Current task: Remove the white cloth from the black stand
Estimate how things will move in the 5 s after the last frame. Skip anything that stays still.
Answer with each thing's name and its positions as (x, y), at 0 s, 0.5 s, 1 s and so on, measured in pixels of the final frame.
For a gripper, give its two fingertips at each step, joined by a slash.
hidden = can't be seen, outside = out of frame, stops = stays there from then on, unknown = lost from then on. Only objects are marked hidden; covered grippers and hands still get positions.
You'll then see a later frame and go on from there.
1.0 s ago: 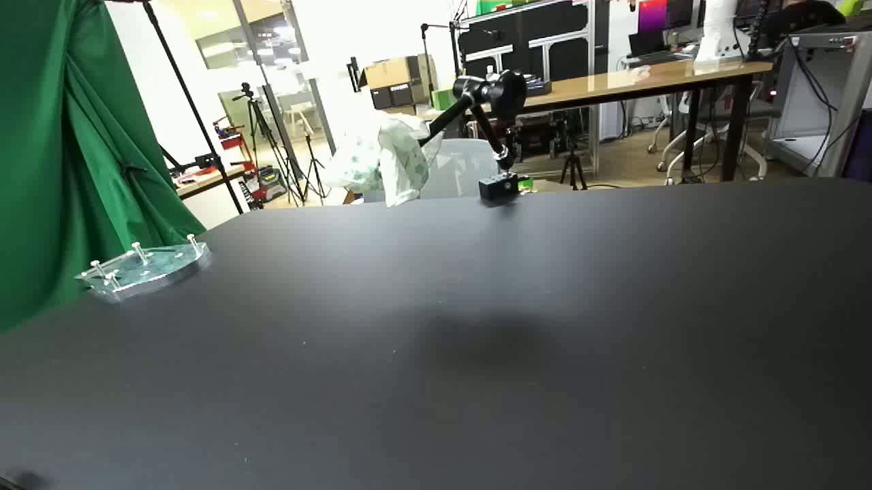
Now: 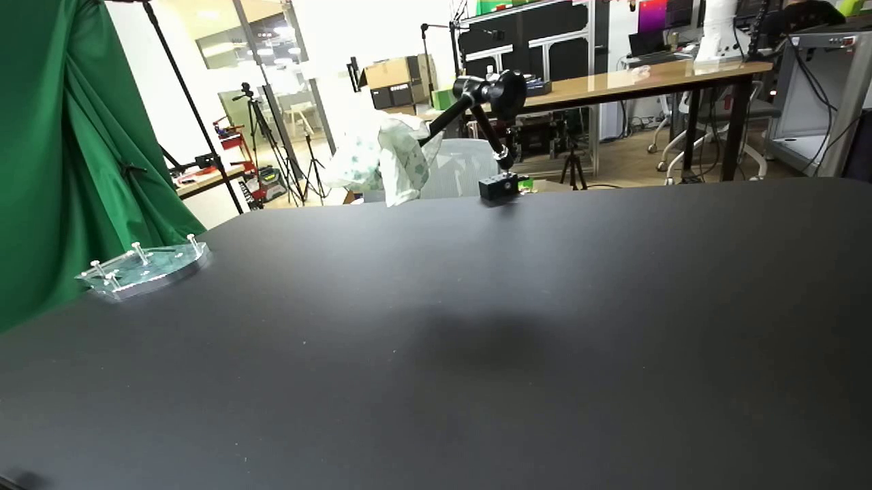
white patterned cloth: (383, 158) (383, 158) (383, 158) (383, 158) (383, 156) (383, 155) (383, 156) (382, 158) (359, 161) (283, 170) (141, 247)
gripper: outside outside (424, 62)/(340, 100) (398, 119)/(326, 149) (395, 120)/(329, 150) (395, 121)/(337, 151) (387, 143)/(362, 157) (381, 151)/(379, 151) (333, 155)/(332, 156) (223, 156)/(222, 156) (150, 172)/(148, 173)

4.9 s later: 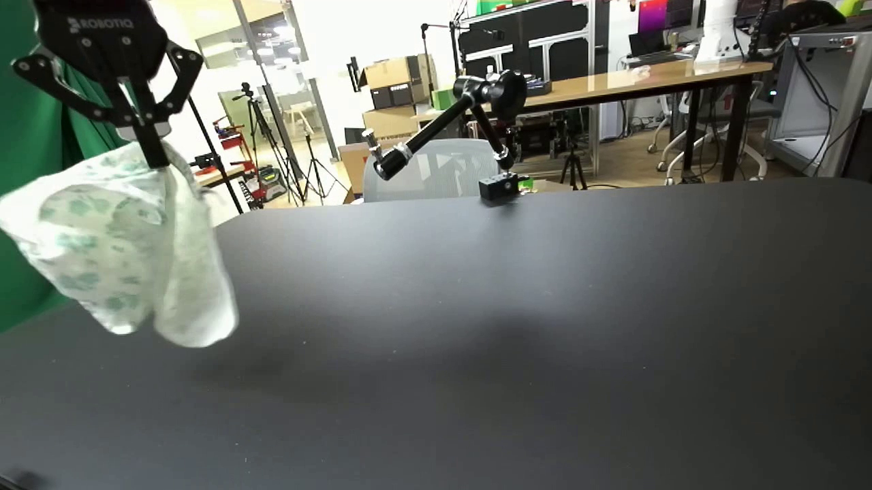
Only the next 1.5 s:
white patterned cloth: (125, 242) (184, 260) (257, 290) (291, 298)
gripper: (161, 165)/(159, 166) (159, 194)/(157, 194) (231, 224)/(229, 225) (277, 231)/(275, 231)

